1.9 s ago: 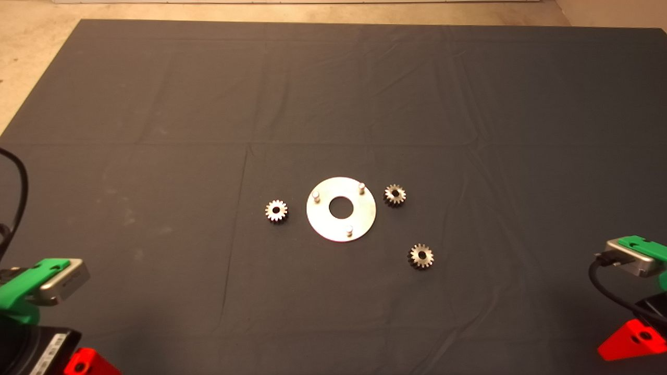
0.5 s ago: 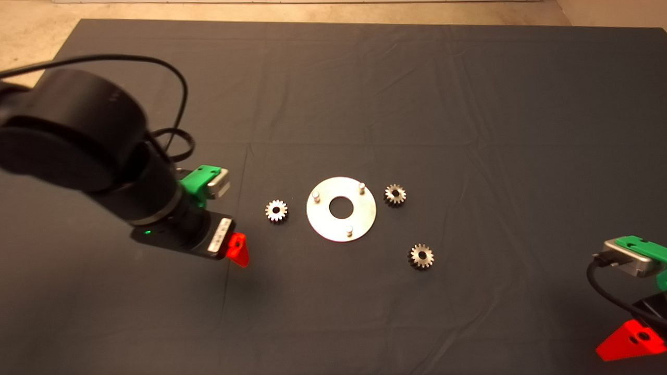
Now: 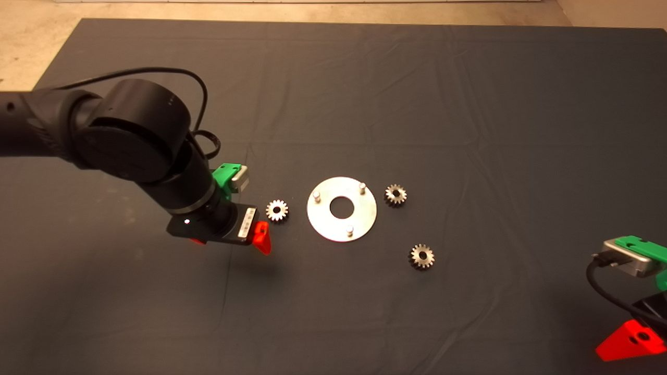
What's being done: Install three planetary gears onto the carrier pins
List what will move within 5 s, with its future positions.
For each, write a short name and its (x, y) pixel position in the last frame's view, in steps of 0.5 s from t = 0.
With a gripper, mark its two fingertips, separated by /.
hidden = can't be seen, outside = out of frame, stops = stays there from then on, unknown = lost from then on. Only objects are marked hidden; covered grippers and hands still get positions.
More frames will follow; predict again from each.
robot's left gripper: (210, 245)/(265, 249) (229, 228)/(281, 227) (241, 233)/(288, 233) (259, 224)/(305, 224) (256, 215)/(301, 217) (257, 214)/(297, 216) (257, 212)/(292, 213) (260, 212)/(291, 213) (267, 213)/(293, 214) (269, 215)/(291, 216) (269, 215)/(287, 216)

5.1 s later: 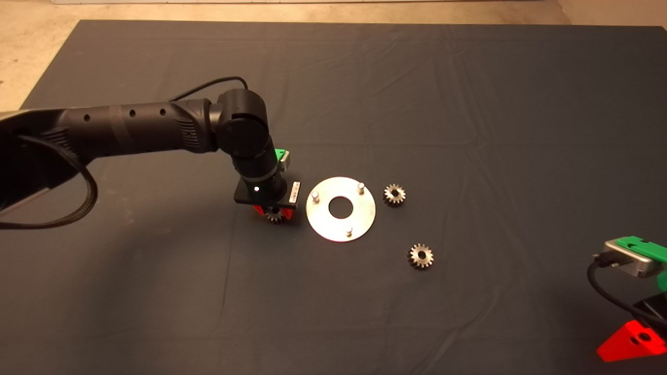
small metal gear: (274, 211) (274, 211) (274, 210) (273, 196) (284, 196) (294, 195) (301, 192) (306, 189) stops
robot's left gripper: (269, 215)/(287, 216) (270, 215)/(286, 216) (270, 215)/(284, 216) (268, 201)/(284, 202) (283, 202)/(298, 204) (286, 196)/(301, 198) (305, 197)/(320, 199) (301, 190)/(316, 191) stops

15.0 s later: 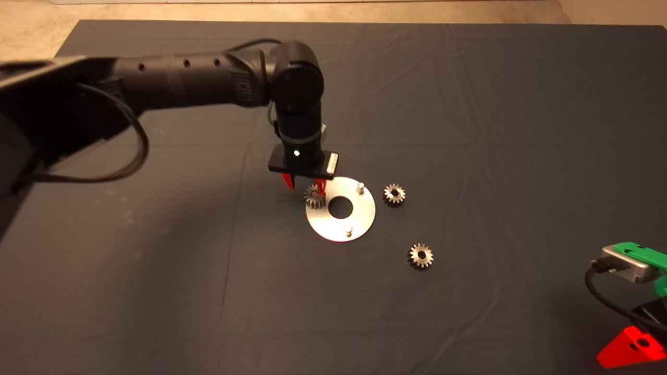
robot's left gripper: (298, 192)/(320, 194) (225, 191)/(255, 195) (125, 269)/(171, 274) (74, 330)/(131, 328) stops
robot's right gripper: (609, 364)/(664, 345) (599, 362)/(647, 337) (544, 311)/(563, 271) (483, 276)/(488, 231) (442, 255)/(447, 207) (435, 253)/(438, 205) (432, 264)/(434, 216) (425, 274)/(428, 227) (418, 278)/(421, 230) (417, 280)/(420, 232) (425, 279)/(428, 233)

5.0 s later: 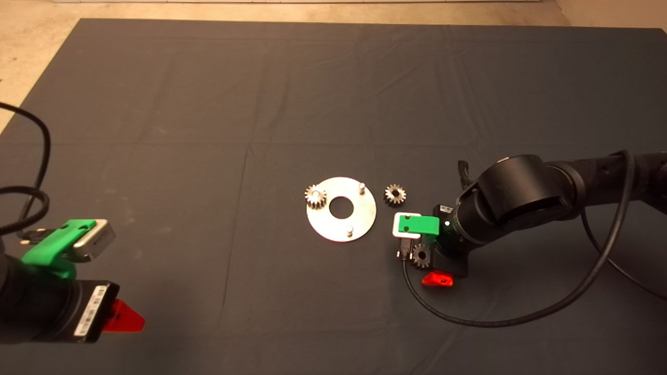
robot's right gripper: (425, 279)/(428, 233) (426, 279)/(429, 237) (426, 277)/(428, 241) (425, 275)/(427, 243) (423, 277)/(425, 248) (423, 274)/(425, 250) (423, 273)/(424, 250) (422, 270)/(423, 249) stops

